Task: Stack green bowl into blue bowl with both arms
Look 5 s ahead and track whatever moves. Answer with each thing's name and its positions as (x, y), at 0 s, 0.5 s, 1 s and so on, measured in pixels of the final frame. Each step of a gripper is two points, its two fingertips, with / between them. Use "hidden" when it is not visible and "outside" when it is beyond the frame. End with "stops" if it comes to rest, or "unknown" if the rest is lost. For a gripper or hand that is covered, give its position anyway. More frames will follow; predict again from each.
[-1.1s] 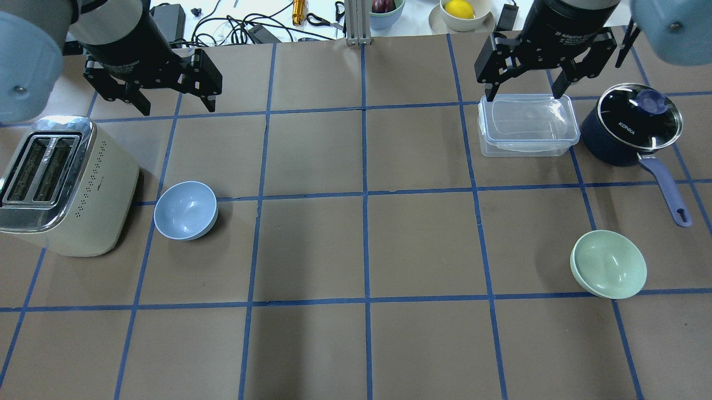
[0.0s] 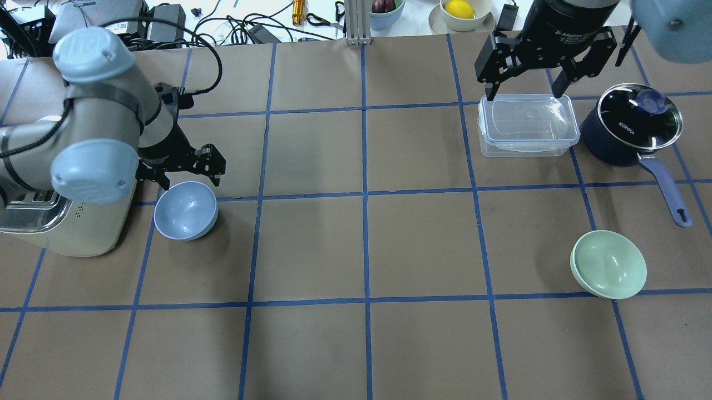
blue bowl: (186, 211) (186, 211) (188, 211) (240, 205) (336, 205) (357, 202) stops
green bowl: (609, 264) (609, 264) (609, 264) (609, 264) (609, 264) (609, 264) (609, 265) (607, 265) (576, 221) (495, 181) (407, 166)
robot's left gripper: (171, 186)/(217, 181) (195, 211)/(229, 208) (216, 210)/(223, 209) (271, 196)/(274, 196) (367, 194)/(369, 194) (376, 177)/(390, 172) (297, 121)/(339, 110) (166, 102)/(221, 98) (133, 111)/(193, 107) (132, 105)/(192, 102) (133, 105)/(192, 102)
robot's right gripper: (490, 96)/(551, 94) (490, 100)/(551, 97) (515, 103)/(576, 100) (599, 135)/(656, 132) (638, 200)/(685, 199) (622, 254)/(665, 253) (627, 270)/(648, 269) (638, 266)/(640, 266) (612, 223)/(615, 222) (528, 186)/(530, 186) (429, 172)/(431, 172)

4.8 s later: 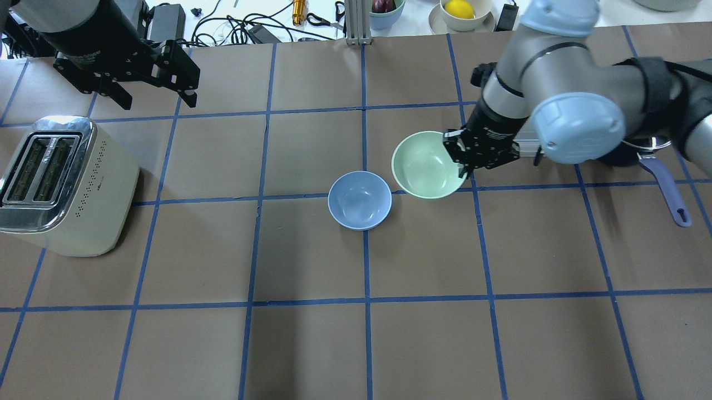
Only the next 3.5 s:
green bowl: (428, 164) (367, 169) (359, 182) (359, 195) stops
robot's right gripper: (462, 174)/(464, 175) (395, 176)/(397, 177) (391, 187)/(393, 187) (390, 194)/(394, 194) (385, 167)/(421, 171) (450, 120)/(504, 120) (499, 94)/(559, 88) (500, 87)/(563, 83)

